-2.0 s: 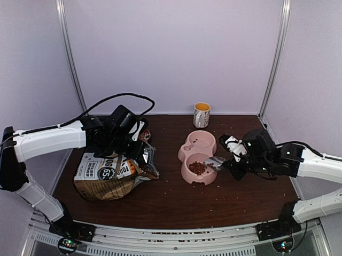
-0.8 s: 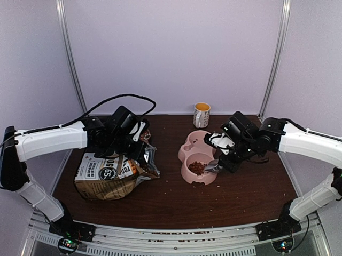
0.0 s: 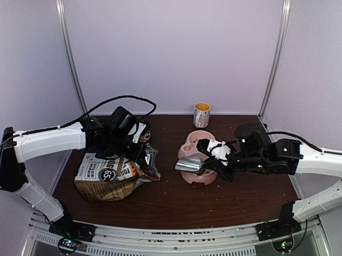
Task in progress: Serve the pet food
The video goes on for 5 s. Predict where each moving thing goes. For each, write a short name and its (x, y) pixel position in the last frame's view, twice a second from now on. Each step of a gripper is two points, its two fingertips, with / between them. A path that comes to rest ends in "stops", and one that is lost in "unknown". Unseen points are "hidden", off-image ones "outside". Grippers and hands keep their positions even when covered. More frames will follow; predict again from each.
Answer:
metal scoop: (196, 165) (178, 166) (162, 167) (161, 166) (162, 165) (167, 165) (162, 169) (157, 170) (153, 169) (153, 169) (155, 167)
robot's right gripper: (204, 165)/(204, 164) (185, 167)/(185, 166) (168, 168)/(168, 167) (166, 168)/(167, 167) (167, 163)/(167, 162) (174, 163)/(174, 162) (167, 170)/(167, 169) (161, 172)/(161, 171) (156, 171)/(156, 170) (154, 171)/(155, 170) (160, 170)/(161, 169)

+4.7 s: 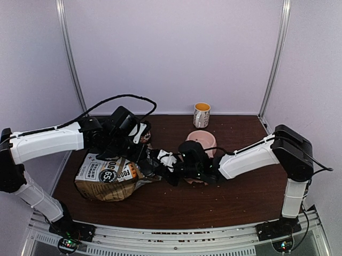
metal scoop: (153, 169) (157, 164) (160, 158) (164, 156) (174, 149) (184, 140) (204, 134) (213, 140) (216, 150) (218, 157) (218, 159)
robot's left gripper: (146, 157)/(147, 157) (145, 155)/(146, 155) (143, 151)/(143, 151) (140, 147)/(140, 148) (140, 147)/(140, 147) (140, 148)/(140, 148) (140, 148)/(141, 148) (142, 149)/(142, 149) (143, 150)/(144, 150) stops
robot's right gripper: (155, 171)/(156, 170) (162, 167)/(162, 166) (167, 160)/(167, 159) (170, 159)/(171, 158) (181, 153)/(182, 152) (190, 145)/(190, 145) (211, 136)/(212, 135) (220, 141)/(221, 140) (221, 152)/(222, 151) (222, 158)/(223, 157) (221, 159)/(222, 158)

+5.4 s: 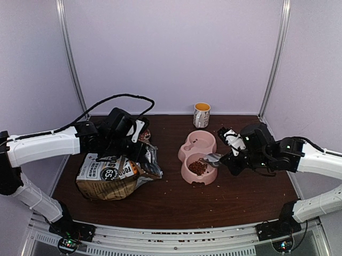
metal scoop: (219, 160) (217, 159) (216, 160) (203, 158) (175, 157) (162, 164) (159, 167) (153, 169) (150, 171) (151, 172) (153, 167)
robot's right gripper: (221, 160)/(222, 159) (220, 159)/(221, 158) (219, 159)/(219, 158) (211, 155)/(212, 154) (180, 157)/(180, 156) (166, 164)/(166, 163) (164, 168)/(164, 167) (159, 172)/(159, 171) (152, 175)/(153, 174) (153, 176)/(154, 175) (158, 173)/(159, 172)

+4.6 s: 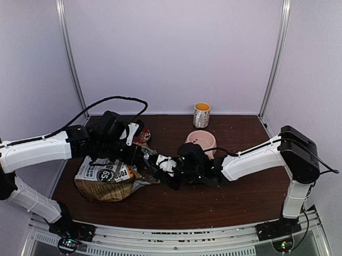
metal scoop: (151, 172) (154, 165) (155, 162) (160, 162) (166, 162) (173, 158) (182, 155) (193, 156) (204, 156) (210, 158) (213, 162)
robot's right gripper: (155, 176)/(156, 175) (159, 171)/(159, 169) (159, 163)/(160, 162) (165, 164)/(166, 163) (173, 165)/(174, 164) (179, 163)/(179, 162) (187, 156)/(188, 155) (197, 150)/(198, 149) (208, 156)/(209, 155) (215, 163)/(216, 162) (218, 167)/(219, 167)

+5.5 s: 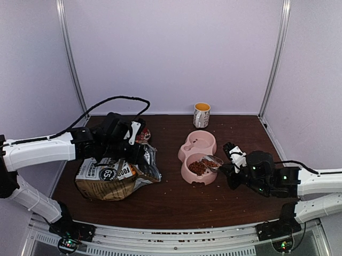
metal scoop: (217, 165) (217, 163) (217, 163) (220, 162) (220, 164) (219, 166) (217, 165) (215, 163) (208, 155) (186, 154) (167, 163)
robot's right gripper: (221, 167)/(222, 167) (222, 165)/(223, 165) (222, 165)/(223, 164) (224, 164)/(225, 163) (224, 165)/(225, 164) (221, 167)/(222, 166) (218, 166)/(219, 165) (219, 163)/(220, 162) (216, 157)/(217, 156) (193, 152)/(193, 151) (172, 166)/(172, 165)

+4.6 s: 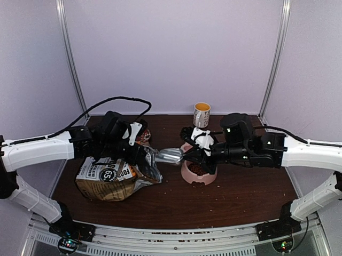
metal scoop: (177, 156) (163, 166) (161, 172) (156, 172) (152, 172) (156, 171) (159, 171) (162, 167) (165, 164) (169, 161) (172, 159)
robot's right gripper: (184, 157)/(185, 156) (168, 166)/(169, 165) (167, 174)/(167, 173) (161, 175)/(161, 174) (154, 177)/(154, 176) (155, 177)/(155, 176) (162, 171)/(163, 170) (163, 165)/(163, 164) (171, 163)/(171, 162) (175, 163)/(175, 162) (185, 160)/(185, 159)

